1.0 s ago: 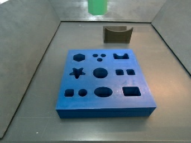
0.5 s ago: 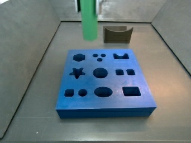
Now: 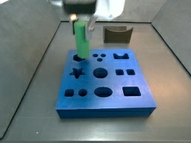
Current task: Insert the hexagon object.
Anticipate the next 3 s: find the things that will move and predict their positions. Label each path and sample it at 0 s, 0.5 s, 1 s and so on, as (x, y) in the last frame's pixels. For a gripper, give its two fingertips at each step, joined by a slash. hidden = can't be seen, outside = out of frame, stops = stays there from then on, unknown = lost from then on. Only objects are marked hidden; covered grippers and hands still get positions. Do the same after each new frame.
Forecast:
green hexagonal peg: (82, 39) (82, 41) (81, 42) (78, 43) (76, 43) (76, 51) (77, 58)
gripper: (87, 37)/(77, 34) (86, 40)/(77, 36) (87, 41)/(77, 38) (80, 41)/(71, 38) (80, 41)/(71, 38) (80, 49)/(71, 46) (81, 57)/(72, 54)

